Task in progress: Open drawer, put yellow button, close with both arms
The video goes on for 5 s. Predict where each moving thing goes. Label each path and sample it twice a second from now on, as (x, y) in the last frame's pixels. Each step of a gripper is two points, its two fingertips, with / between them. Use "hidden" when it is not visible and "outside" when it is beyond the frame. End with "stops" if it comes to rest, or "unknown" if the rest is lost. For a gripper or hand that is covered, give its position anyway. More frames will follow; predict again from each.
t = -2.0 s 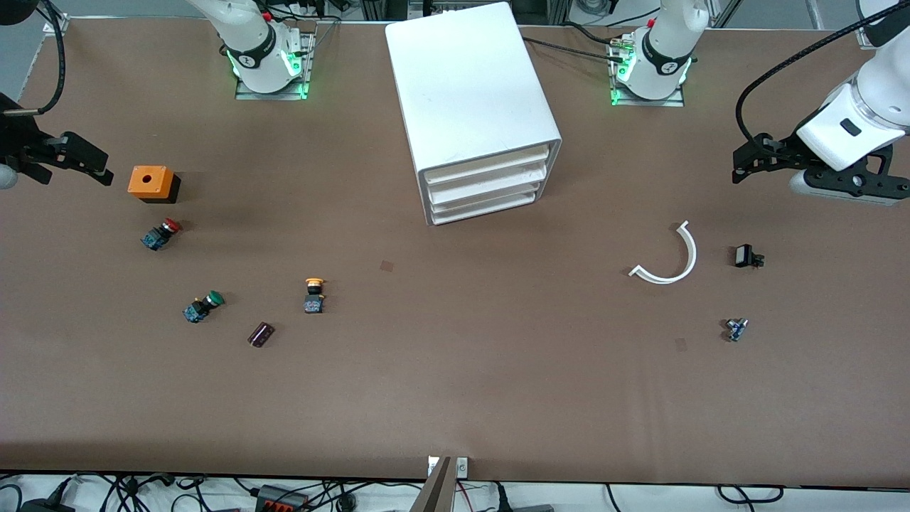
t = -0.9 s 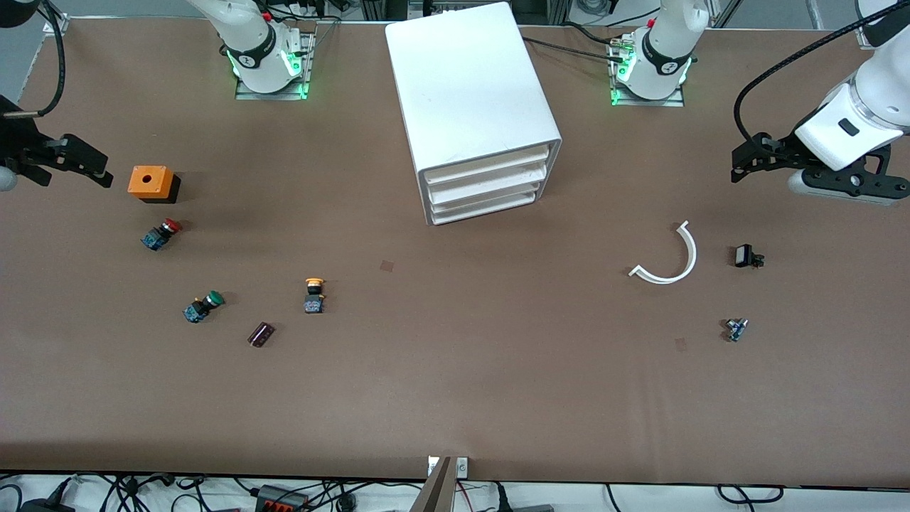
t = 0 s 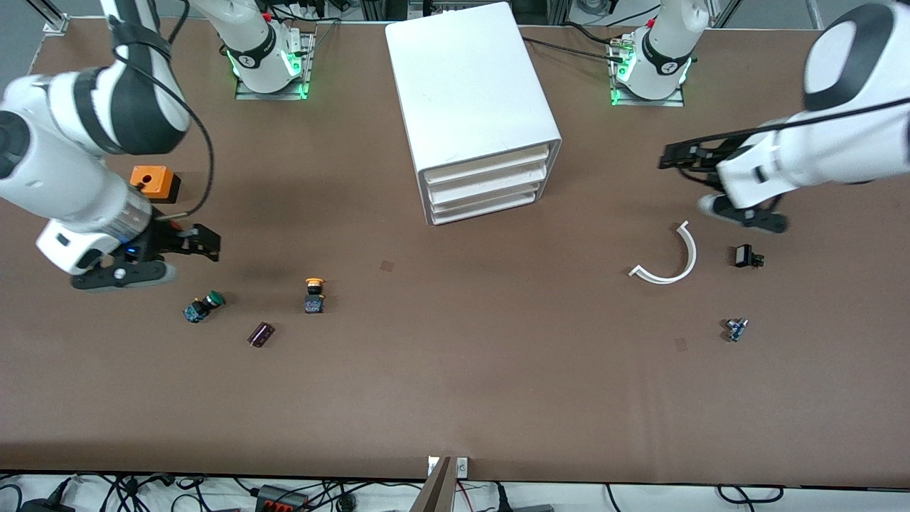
yellow push button: (314, 294) (314, 294) (314, 294) (314, 294) (314, 294) (314, 294) (311, 305) (346, 289) (394, 264) (441, 238) (473, 223)
white drawer: (476, 111) (476, 111) (476, 111) (476, 111) (476, 111) (476, 111) (477, 114) (482, 133) (489, 156) (495, 179) (496, 185)
robot's left gripper: (661, 163)/(704, 177) (588, 162)/(618, 180) (538, 170)/(551, 196) (524, 161)/(532, 187) (521, 160)/(523, 179) (511, 155)/(512, 166) (511, 161)/(512, 165) (524, 204)/(524, 208) (533, 227)/(534, 236) (559, 214)/(570, 239) (599, 203)/(627, 223)
robot's right gripper: (162, 263)/(212, 257) (224, 276)/(269, 267) (259, 295)/(300, 285) (282, 299)/(320, 291) (293, 295)/(328, 289) (297, 294)/(325, 289) (304, 299)/(317, 297) (293, 313)/(308, 310) (335, 283)/(352, 278) (427, 227)/(445, 222) (471, 213)/(487, 209)

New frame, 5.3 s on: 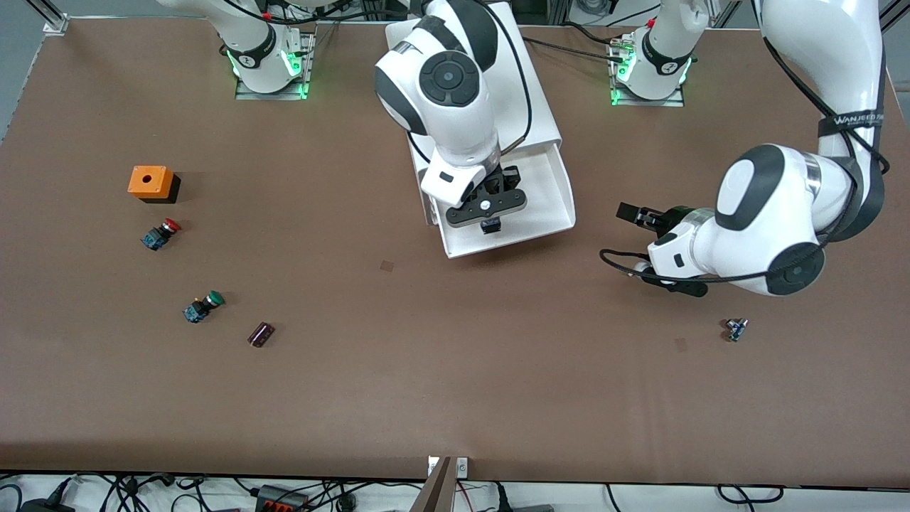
yellow push button: (489, 216) (489, 213) (489, 211) (489, 209) (488, 208) (487, 204) (480, 187) (476, 176) hidden hidden hidden
white drawer: (496, 185) (496, 185) (496, 185) (496, 185) (496, 185) (496, 183) (490, 163) (485, 144) (480, 126) (476, 111) (476, 111)
robot's left gripper: (619, 209)/(658, 221) (647, 231)/(693, 240) (646, 238)/(692, 244) (631, 254)/(677, 253) (552, 270)/(596, 261) (504, 267)/(545, 257) (492, 241)/(533, 233) (479, 211)/(520, 205) (474, 196)/(514, 190) (470, 186)/(510, 180) (478, 188)/(518, 181)
robot's right gripper: (477, 209)/(493, 204) (478, 201)/(494, 197) (469, 201)/(504, 194) (414, 227)/(464, 223) (239, 298)/(290, 297) (156, 308)/(207, 311) (91, 284)/(141, 293) (26, 236)/(83, 242) (45, 214)/(102, 219) (57, 184)/(112, 187) (58, 181)/(113, 183)

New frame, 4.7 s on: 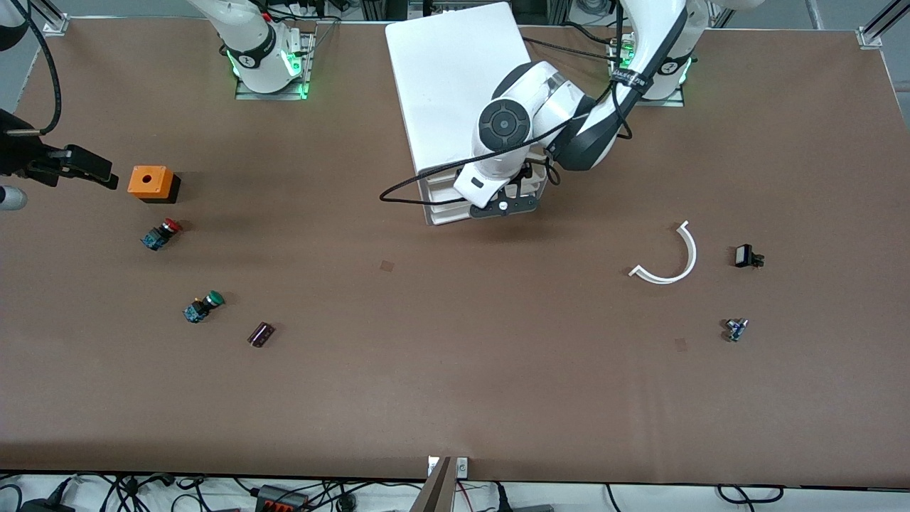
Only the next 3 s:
robot's left gripper: (471, 185)/(511, 179) (491, 201)/(532, 192) (577, 231)/(623, 223) (670, 218)/(722, 221) (729, 202)/(786, 208) (739, 193)/(796, 198) (735, 189)/(792, 194)

